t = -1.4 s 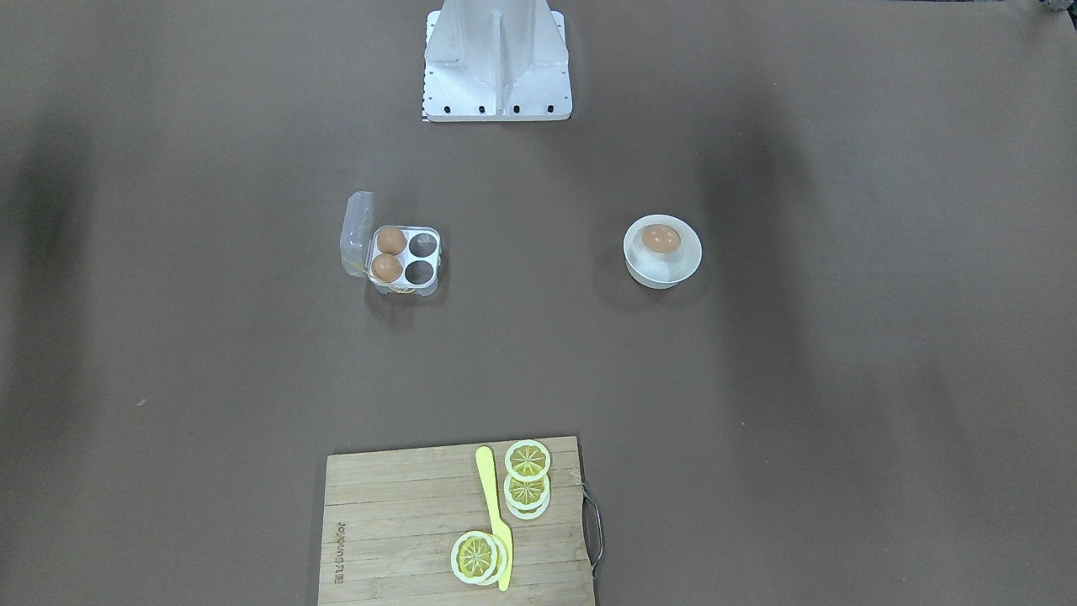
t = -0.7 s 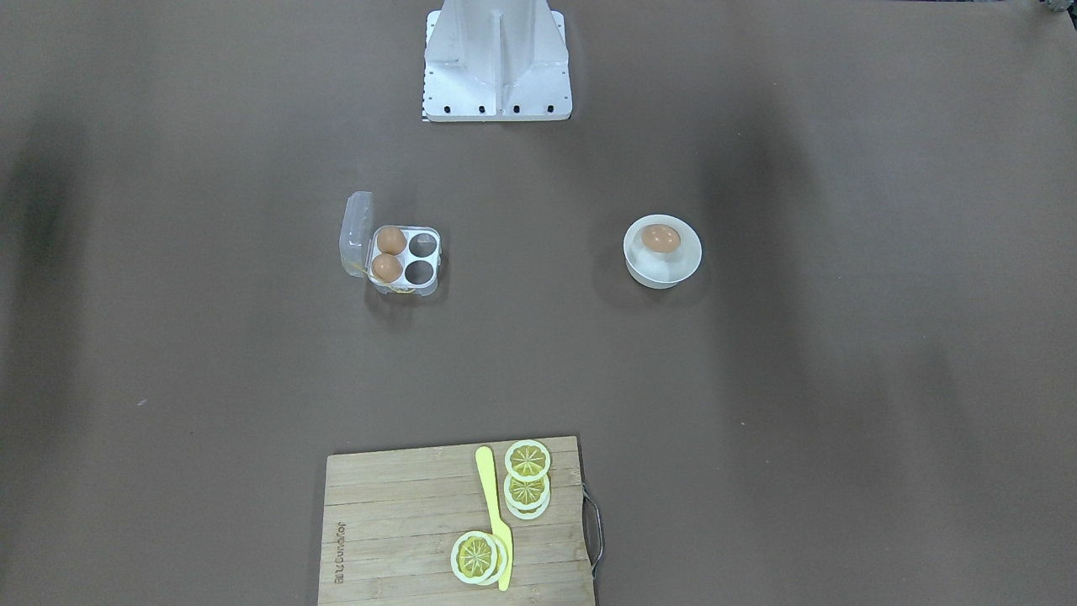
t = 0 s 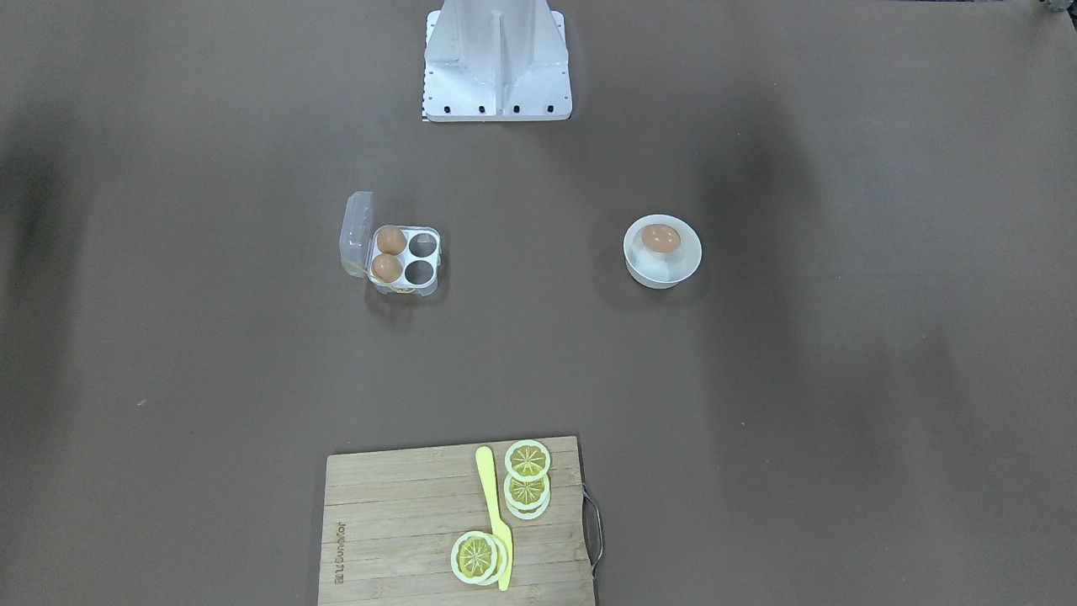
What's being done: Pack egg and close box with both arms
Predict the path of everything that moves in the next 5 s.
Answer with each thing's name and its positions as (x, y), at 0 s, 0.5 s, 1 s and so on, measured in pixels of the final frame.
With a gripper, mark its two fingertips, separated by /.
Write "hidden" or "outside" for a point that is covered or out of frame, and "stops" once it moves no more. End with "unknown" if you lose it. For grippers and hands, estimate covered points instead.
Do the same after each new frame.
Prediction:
robot's left gripper: outside outside outside/(1074, 176) outside/(1047, 188) (974, 206)/(930, 221) (803, 219)/(760, 247) (710, 223)/(670, 256) (676, 218)/(643, 253) (669, 223)/(640, 254) (665, 226)/(643, 253) (663, 230)/(641, 257)

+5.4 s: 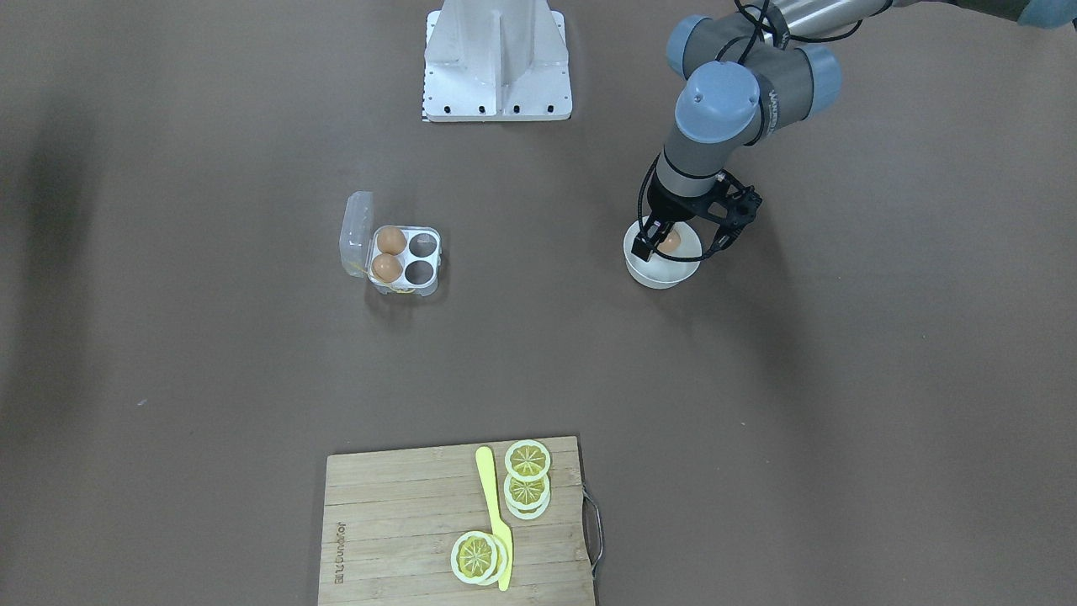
brown egg: (661, 239) (662, 237) (663, 236) (664, 233) (665, 231) (633, 233) (596, 235) (525, 236) (464, 237) (450, 243) (437, 247)
robot's left gripper: (665, 229)/(643, 256) (671, 227)/(651, 255) (664, 222)/(645, 248) (662, 222)/(647, 245) (664, 221)/(648, 243) (668, 219)/(645, 236) (619, 229)/(586, 227) (543, 231)/(510, 216) (479, 243)/(453, 223) (464, 249)/(438, 231) (459, 254)/(432, 239)

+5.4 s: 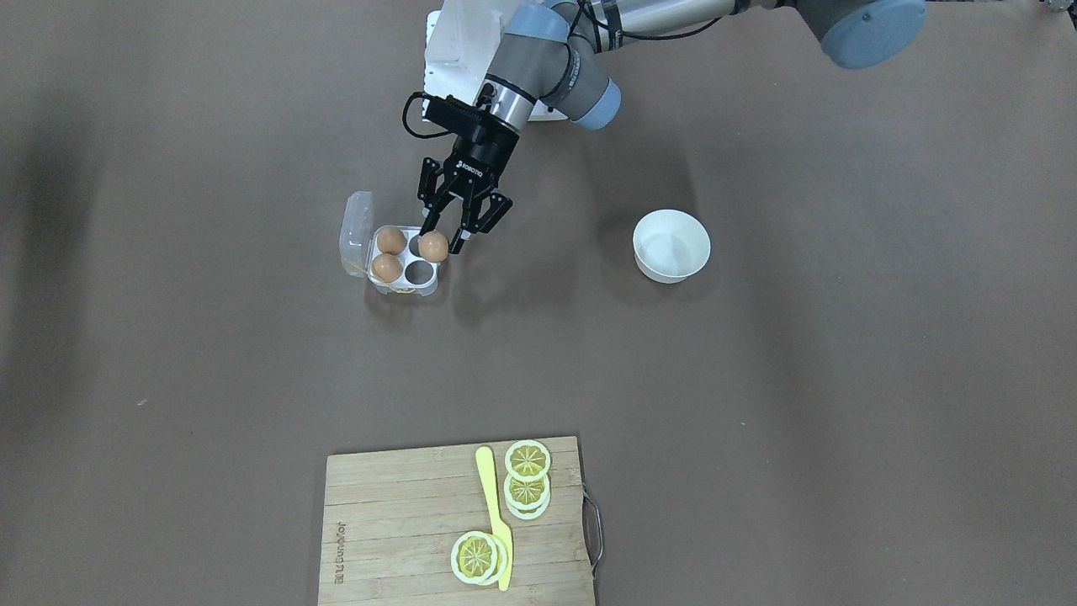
robot's left gripper: (451, 252)/(426, 237) (444, 247)/(421, 231) (440, 244)/(418, 229) (437, 239)/(416, 223) (432, 234)/(412, 219) (429, 232)/(409, 217) (423, 227)/(396, 206) (423, 225)/(384, 196) (507, 289)/(454, 259) (681, 307)/(620, 296) (849, 277)/(789, 272)
robot's right gripper: outside outside outside outside outside outside outside outside outside outside (18, 273)/outside

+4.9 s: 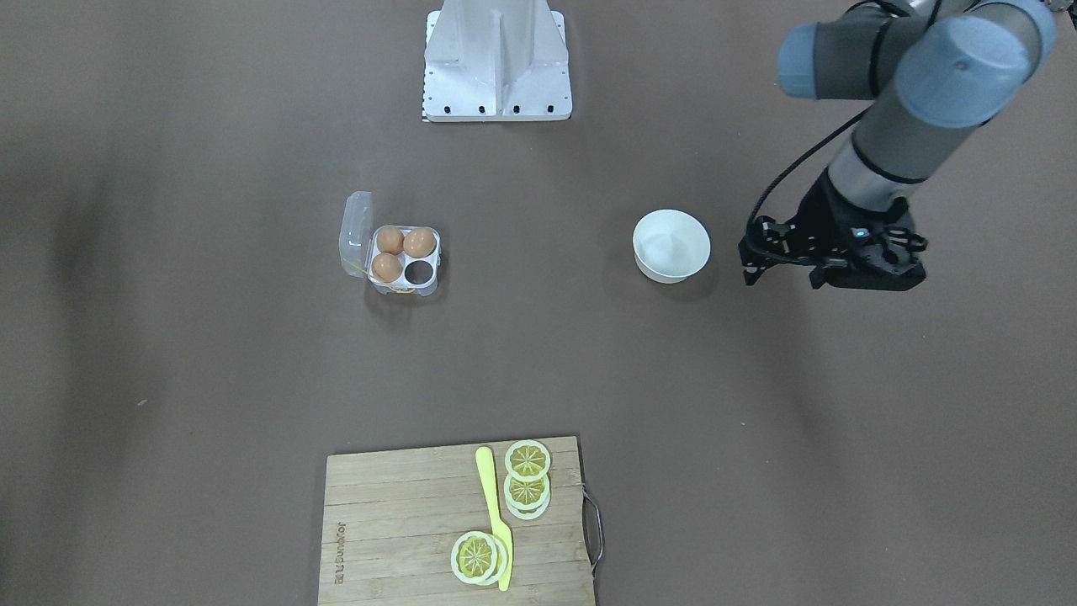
robot's left gripper: (804, 285)/(744, 281) (945, 261)/(882, 257) (1002, 246)/(938, 240) (1010, 243)/(947, 237) (1016, 238)/(955, 232) (1019, 235)/(958, 228) (1020, 231)/(959, 223) (1047, 232)/(983, 222) outside/(1040, 203) outside/(1065, 186) outside
robot's right gripper: outside (144, 260)/(71, 273) (281, 253)/(260, 255) (332, 238)/(332, 238) (367, 231)/(367, 231) (392, 224)/(392, 224) (377, 230)/(377, 230) (214, 269)/(214, 269) (25, 272)/outside outside outside

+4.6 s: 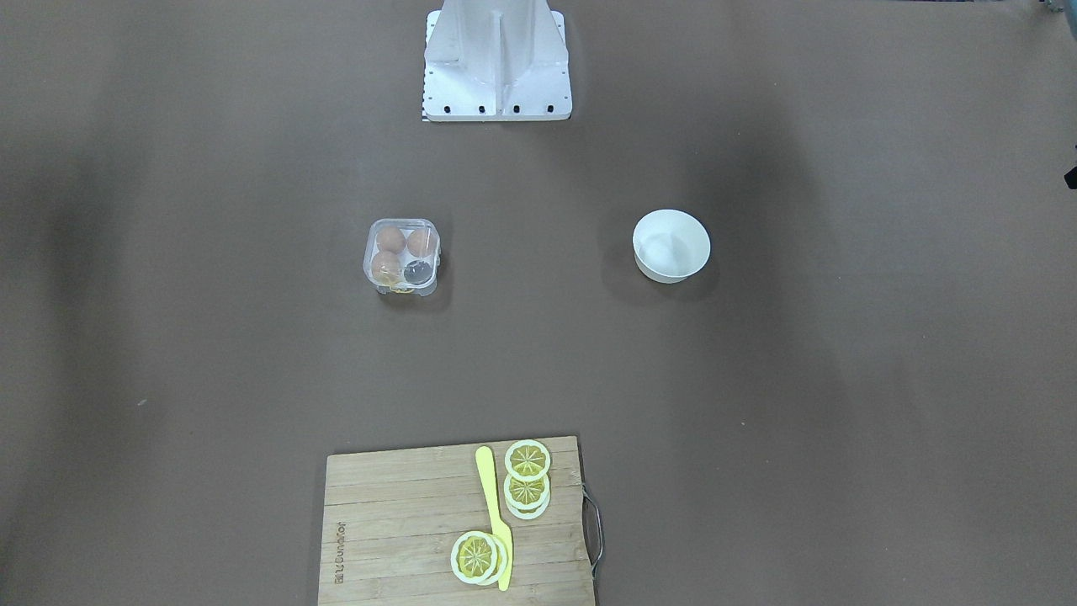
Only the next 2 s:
robot's left gripper: outside/(1070, 185) outside outside stops

